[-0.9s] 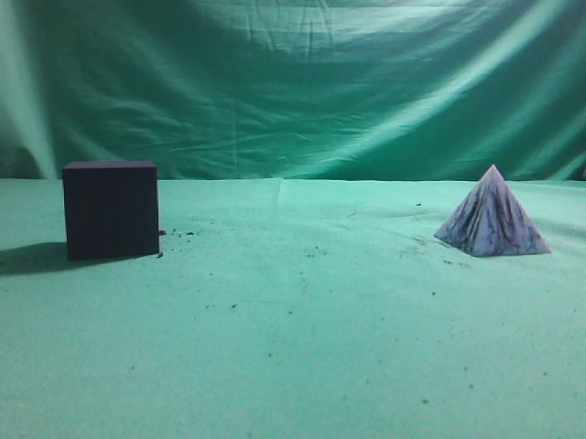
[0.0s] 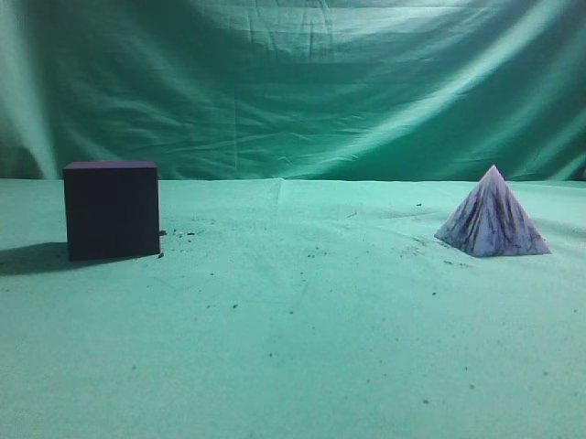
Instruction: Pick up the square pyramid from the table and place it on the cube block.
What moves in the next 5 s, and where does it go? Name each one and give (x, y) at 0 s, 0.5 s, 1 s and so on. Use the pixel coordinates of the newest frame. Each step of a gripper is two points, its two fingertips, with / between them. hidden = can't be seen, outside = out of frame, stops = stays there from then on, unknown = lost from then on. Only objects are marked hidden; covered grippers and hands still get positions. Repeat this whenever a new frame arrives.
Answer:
marbled purple square pyramid: (494, 219) (494, 219) (494, 219) (494, 219) (494, 219) (494, 219) (497, 201) (500, 182) (229, 19) (129, 112) (112, 132)
black two-finger robot gripper: outside outside outside outside (486, 118)/(552, 115) (426, 215)/(534, 203) (441, 213)/(531, 201) (459, 206)/(529, 196) (191, 32)/(266, 25) (89, 136)/(165, 132) (21, 88)/(152, 98)

